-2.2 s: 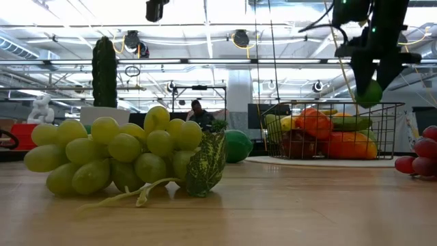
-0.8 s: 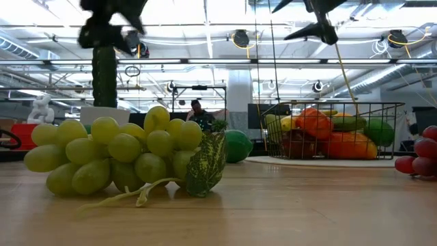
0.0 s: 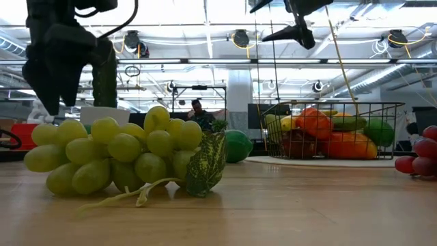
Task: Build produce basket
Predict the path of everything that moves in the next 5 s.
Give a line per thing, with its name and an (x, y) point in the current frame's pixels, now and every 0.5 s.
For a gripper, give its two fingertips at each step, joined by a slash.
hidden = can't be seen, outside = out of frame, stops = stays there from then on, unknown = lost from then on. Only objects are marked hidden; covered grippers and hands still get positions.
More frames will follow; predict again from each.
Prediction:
dark green lime: (78, 142) (78, 142) (78, 142) (78, 142) (81, 140) (110, 104) (163, 39) (194, 0) stops
robot's left gripper: (55, 115)/(72, 106) (67, 132)/(80, 121) (68, 152)/(77, 141) (73, 158)/(77, 149) (80, 156)/(82, 149) (99, 136)/(101, 118) (178, 45)/(188, 11) (198, 5)/outside (198, 5)/outside (198, 7)/outside (195, 13)/outside
robot's right gripper: (253, 14)/(263, 40) (250, 10)/(260, 36) (250, 10)/(260, 36) (248, 3)/(257, 30) (248, 3)/(257, 30) (248, 3)/(257, 30) (250, 10)/(258, 32) (251, 8)/(255, 27) (254, 5)/(257, 21) (254, 4)/(257, 20) outside/(255, 11)

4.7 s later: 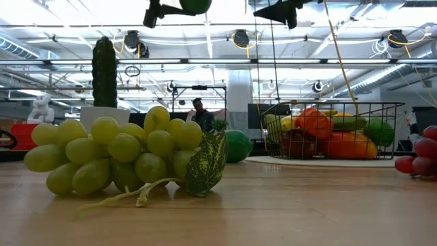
dark green lime: (195, 0) (191, 0) (190, 3) (190, 7) (196, 26) (203, 51) (210, 56) (211, 53) (220, 46) (245, 56) (272, 79)
robot's left gripper: (196, 13)/outside (196, 9)/outside outside (192, 20)/(195, 12) (196, 42)/(198, 25) (203, 63)/(206, 50) (210, 69)/(214, 56) (209, 62)/(214, 45) (184, 56)/(189, 42) (171, 64)/(178, 50) (166, 67)/(178, 51)
robot's right gripper: outside/(255, 15) outside/(255, 14) (251, 10)/(259, 34) outside/(254, 26) (230, 20)/(240, 46) (214, 31)/(228, 64) (210, 38)/(223, 70) (211, 40)/(222, 65) (221, 34)/(229, 59) (244, 41)/(250, 62) (273, 72)/(283, 88)

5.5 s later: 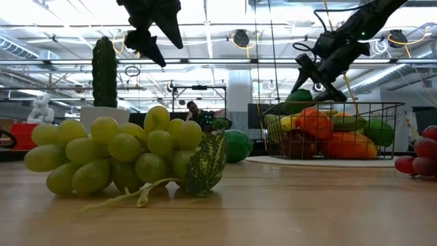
dark green lime: (298, 103) (300, 107) (301, 111) stops
dark green lime: (233, 146) (233, 146) (233, 146) (233, 146) (233, 146) (233, 146) (233, 146) (233, 146) (233, 146) (231, 141) (225, 93)
robot's left gripper: (165, 66)/(181, 48) (170, 64)/(188, 45) (168, 65)/(188, 46) (145, 74)/(165, 57) (126, 84)/(143, 68) (111, 76)/(130, 56) (112, 72)/(131, 52) (120, 76)/(140, 60) (125, 79)/(141, 65) stops
robot's right gripper: (293, 91)/(305, 104) (294, 93)/(310, 107) (295, 61)/(309, 79) (278, 20)/(286, 45) (251, 4)/(259, 33) (231, 24)/(240, 48) (224, 88)/(234, 98) (227, 124)/(237, 130) (230, 139)/(240, 142) (232, 141)/(240, 144) (221, 86)/(235, 102)

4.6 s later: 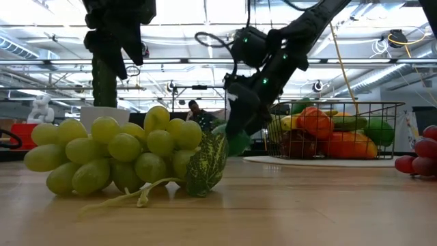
dark green lime: (230, 140) (224, 81) hidden hidden hidden hidden hidden hidden hidden hidden hidden
robot's left gripper: (126, 79)/(141, 66) (126, 77)/(140, 64) (130, 74)/(140, 61) (138, 52)/(151, 24) outside outside outside outside outside outside outside
robot's right gripper: (229, 137)/(238, 141) (220, 72)/(234, 91) outside/(222, 29) outside outside outside outside outside outside outside outside

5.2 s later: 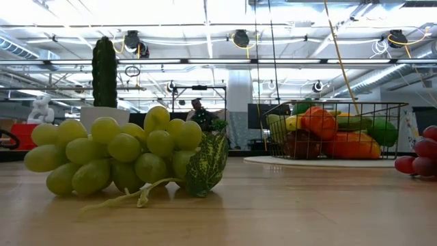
dark green lime: hidden hidden hidden (301, 45) (291, 86) (288, 101) (294, 99) (298, 97) stops
robot's left gripper: outside outside outside outside outside (164, 16)/outside (149, 50)/(164, 31) (119, 95)/(137, 83) (114, 119)/(133, 110) (114, 130)/(124, 127) (120, 133)/(121, 132)
robot's right gripper: outside outside outside (298, 36)/(314, 54) (281, 78)/(298, 94) (277, 86)/(299, 106) (282, 52)/(298, 76) (285, 42)/(300, 67) (283, 47)/(298, 71) stops

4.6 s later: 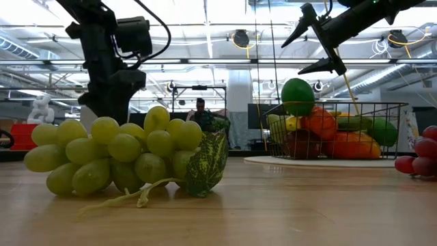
cluster of small oranges: hidden hidden (184, 57) (197, 41) (214, 33) (230, 37) (234, 33) (235, 31) (238, 24) (246, 5) (255, 0)
robot's left gripper: (117, 131)/(126, 129) (121, 129)/(122, 129) (167, 71)/(167, 71) (199, 16)/(199, 15) (205, 22)/(206, 22) (223, 22)/(223, 21) (230, 17)/(231, 17) (232, 14)/(233, 13) (220, 7)/outside (182, 13)/outside outside
robot's right gripper: (283, 47)/(298, 71) (283, 47)/(298, 71) (270, 18)/(278, 47) outside/(246, 30) outside/(232, 17) (228, 13)/(234, 32) (231, 20)/(234, 28) (232, 23)/(233, 26) (235, 21)/(235, 22) outside outside

